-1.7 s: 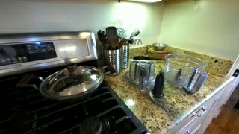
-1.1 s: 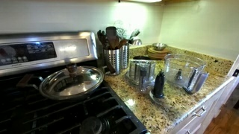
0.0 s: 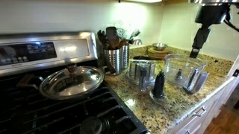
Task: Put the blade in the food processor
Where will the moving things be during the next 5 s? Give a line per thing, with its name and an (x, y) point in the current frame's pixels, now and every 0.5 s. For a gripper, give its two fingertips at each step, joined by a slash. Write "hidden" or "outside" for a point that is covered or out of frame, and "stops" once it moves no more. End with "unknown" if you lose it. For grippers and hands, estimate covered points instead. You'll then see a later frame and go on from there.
black food processor blade: (158, 88) (158, 88) (158, 88) (158, 88) (158, 88) (158, 88) (158, 88) (161, 86) (168, 75) (176, 58) (183, 47)
gripper: (195, 50)/(192, 57) (183, 53)/(179, 60) (176, 56)/(172, 63) (166, 68)/(162, 75) (163, 74)/(159, 82) (161, 78)/(157, 85) (159, 80)/(157, 84) (160, 79)/(158, 83) (170, 66)/(169, 70) (177, 46)/(176, 47) (188, 38)/(184, 39)

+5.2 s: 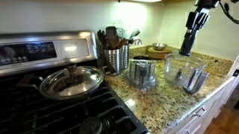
black food processor blade: (187, 46) (185, 48) (183, 52) (183, 56) (181, 61) (181, 65) (180, 68) (177, 69) (177, 70) stops
clear food processor bowl: (185, 73) (185, 73) (185, 73) (185, 73) (185, 73) (185, 73) (185, 73) (182, 74) (182, 76) (183, 78) (183, 79)
gripper: (191, 38)/(187, 38) (190, 40)/(185, 41) (187, 46)/(182, 46) (187, 49)/(182, 50) (186, 55)/(180, 55) (185, 59)/(179, 59) (183, 61)/(178, 62) (180, 61)/(175, 62) (175, 63)/(170, 63) (180, 65)/(174, 66) (181, 61)/(175, 62)

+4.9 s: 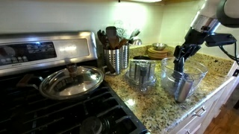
gripper: (181, 62)/(175, 63) (181, 63)/(175, 63) (180, 63)/(174, 64) (181, 63)/(174, 63) (180, 63)/(173, 64) (181, 63)/(171, 64) (184, 62)/(170, 63) (182, 64)/(168, 65) (182, 64)/(168, 65) (187, 59)/(173, 61) (187, 56)/(175, 58)

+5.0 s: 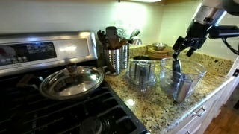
gripper: (187, 56)/(175, 58) (186, 58)/(174, 60) (183, 60)/(172, 63) (179, 64)/(171, 65) (178, 64)/(173, 65) (180, 64)/(175, 65) (180, 66)/(174, 66) (181, 66)/(175, 66) (180, 60)/(173, 61) (183, 57)/(171, 58) (184, 59)/(173, 60)

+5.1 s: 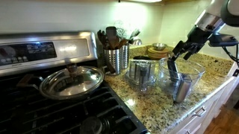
gripper: (184, 59)/(173, 60) (178, 60)/(171, 61) (177, 62)/(167, 63) (174, 64)/(168, 64) (174, 64)/(168, 64) (176, 64)/(170, 64) (175, 62)/(169, 62) (178, 60)/(172, 59) (175, 56)/(168, 55) (183, 62)/(172, 63) (188, 63)/(178, 66)

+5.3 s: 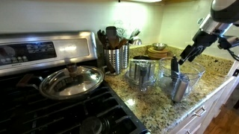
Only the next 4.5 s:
gripper: (189, 61)/(180, 64) (191, 45)/(182, 48) (190, 45)/(182, 47) (188, 50)/(179, 52) (181, 54)/(171, 55) (176, 54)/(167, 55) (172, 54)/(163, 55) stops

